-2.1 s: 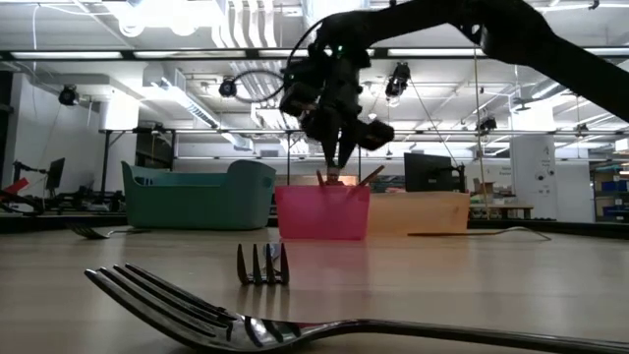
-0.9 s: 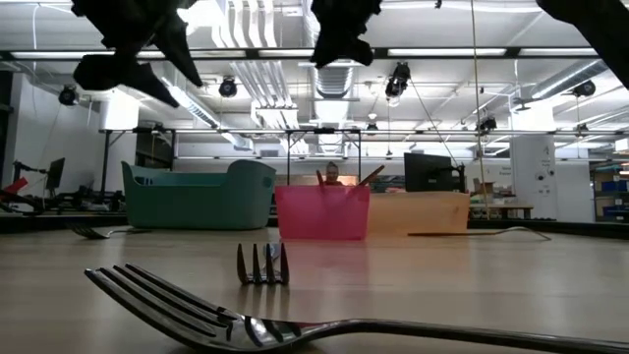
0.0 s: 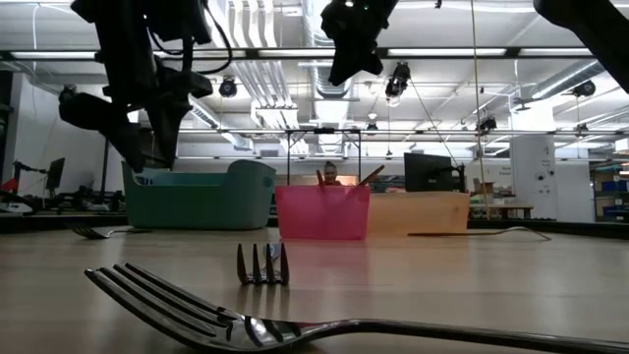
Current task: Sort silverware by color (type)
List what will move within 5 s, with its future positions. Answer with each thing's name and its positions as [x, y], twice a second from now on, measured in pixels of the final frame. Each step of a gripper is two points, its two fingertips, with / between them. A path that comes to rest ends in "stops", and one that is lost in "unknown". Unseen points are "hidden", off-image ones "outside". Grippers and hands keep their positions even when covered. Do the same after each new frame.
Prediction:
robot's left gripper: [141, 172]/[168, 165] [137, 183]/[164, 178] [121, 184]/[149, 181] [121, 183]/[149, 180] [126, 179]/[152, 176] [109, 158]/[130, 152] [119, 147]/[132, 139] [118, 125]/[127, 111] [138, 88]/[152, 68] [166, 86]/[183, 70] [174, 89]/[196, 76]
robot's right gripper: [332, 83]/[334, 85] [325, 84]/[327, 87] [341, 96]/[344, 98] [368, 102]/[371, 103] [384, 95]/[387, 97] [374, 82]/[377, 85] [406, 90]/[410, 93] [468, 131]/[473, 132] [484, 161]/[490, 162] [491, 170]/[496, 171] [515, 189]/[527, 193]

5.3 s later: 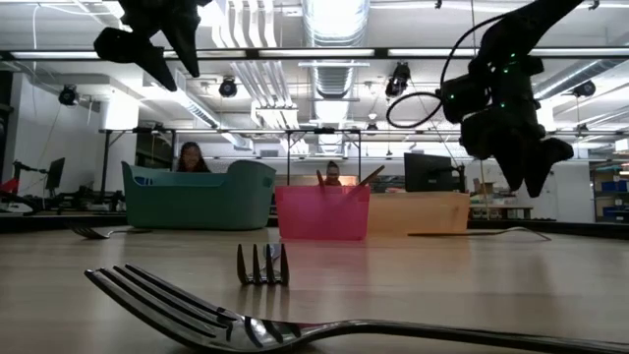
silver metal fork: hidden hidden hidden hidden hidden hidden [611, 102] [451, 24] [349, 40] [310, 58] [292, 61]
robot's left gripper: [175, 91]/[195, 78] [188, 78]/[195, 67] [177, 66]/[186, 46] [176, 56]/[180, 34] [190, 50]/[191, 30] [194, 50]/[197, 33] [207, 41]/[212, 25] outside outside outside [225, 10]/outside
robot's right gripper: [519, 190]/[535, 196] [513, 216]/[524, 219] [513, 180]/[530, 187] outside outside outside outside [442, 29]/[443, 30] [349, 31]/[350, 31] [305, 55]/[305, 56] [286, 63]/[286, 63]

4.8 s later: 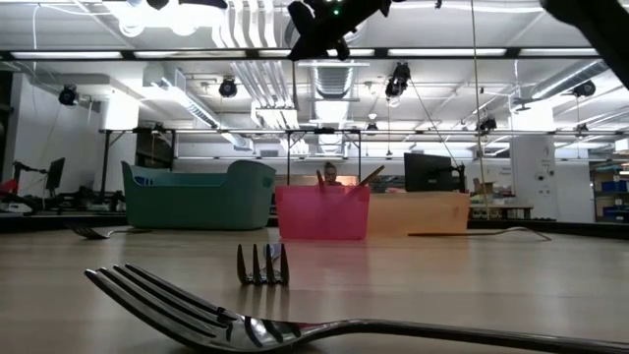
silver metal fork: [294, 61] [288, 62] [284, 60] [281, 58] [278, 56] [279, 52] [293, 71] [301, 85] [300, 83] [299, 82] [291, 69]
robot's left gripper: [227, 4]/outside [201, 0]/outside [196, 9]/outside [211, 22]/[224, 9] [219, 9]/outside [216, 20]/[225, 1] [213, 26]/[221, 4] [247, 19]/[258, 1] [273, 39]/[285, 27] [277, 53]/[288, 45] [275, 41]/[275, 41]
robot's right gripper: [290, 58]/[290, 58] [285, 61]/[286, 61] [284, 59]/[285, 59] [276, 52]/[276, 53] [276, 50]/[276, 51] [273, 50]/[273, 50] [296, 74]/[296, 75] [297, 81]/[297, 81] [295, 79]/[295, 79] [295, 78]/[295, 78] [286, 74]/[289, 75]

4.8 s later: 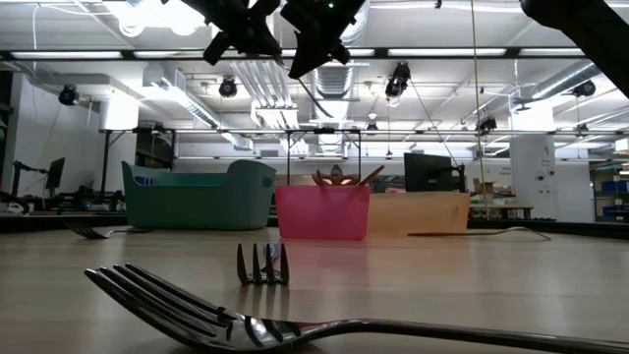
silver metal fork: [298, 81] [281, 53] [260, 29] [261, 10] [267, 18] [267, 37] [274, 72] [278, 88] [276, 87] [274, 87] [260, 93]
robot's left gripper: [279, 51]/[280, 50] [259, 26]/[259, 26] [234, 2]/[234, 2] outside outside [232, 6]/[233, 6] [206, 23]/[218, 17] [243, 60]/[244, 51] [269, 87]/[268, 82] [270, 95]/[269, 93] [258, 104]/[258, 104]
robot's right gripper: [292, 77]/[293, 78] [285, 63]/[292, 67] [284, 8]/[289, 19] [267, 9]/[273, 20] [267, 24]/[270, 28] [270, 32]/[271, 32] [267, 76]/[268, 76] [281, 95]/[281, 95] [278, 89]/[278, 90] [279, 90]/[279, 90] [275, 84]/[280, 91]

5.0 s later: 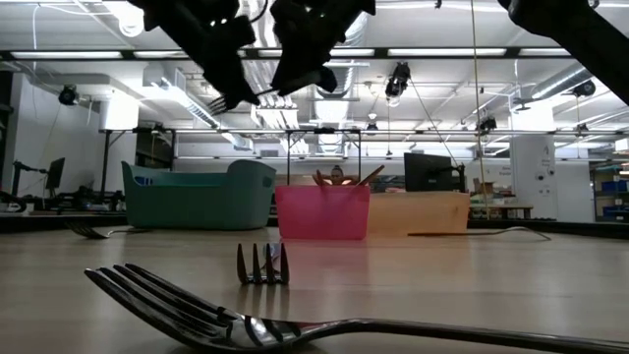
silver metal fork: [260, 93] [213, 146] [198, 166] [192, 178] hidden hidden hidden hidden hidden hidden hidden
robot's left gripper: [258, 104]/[258, 104] [201, 155]/[201, 155] [208, 176]/[208, 176] [203, 193]/[203, 193] [199, 198]/[199, 198] [202, 189]/[202, 189] [213, 156]/[214, 154] [223, 108]/[225, 106] [191, 101]/[193, 98] [113, 145]/[116, 142] [116, 199]/[124, 195]
robot's right gripper: [275, 84]/[280, 91] [302, 57]/[309, 66] [306, 57]/[313, 65] [308, 60]/[315, 67] [308, 61]/[316, 68] [308, 61]/[317, 69] [336, 68]/[345, 75] [361, 66]/[370, 72] [359, 55]/[368, 63] [358, 57]/[367, 65] [354, 59]/[362, 67]

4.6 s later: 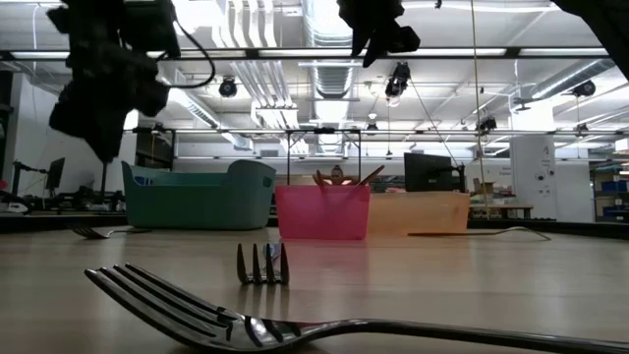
silver metal fork: [106, 232] [106, 232] [106, 232] [106, 232] [105, 232] [98, 229] [90, 207] [86, 172] [92, 131] [129, 91] [203, 82]
robot's left gripper: [108, 161]/[111, 158] [114, 203]/[123, 199] [116, 216]/[129, 213] [113, 237]/[127, 237] [113, 239]/[123, 240] [118, 238]/[118, 238] [117, 211]/[117, 211] [125, 181]/[125, 181] [108, 142]/[108, 142] [149, 90]/[149, 90] [209, 81]/[209, 81]
robot's right gripper: [357, 58]/[365, 66] [354, 60]/[363, 68] [354, 61]/[363, 69] [352, 61]/[361, 69] [352, 62]/[361, 70] [351, 62]/[359, 70] [344, 64]/[352, 72] [347, 69]/[355, 76] [348, 70]/[356, 77] [348, 70]/[355, 76] [328, 45]/[333, 57]

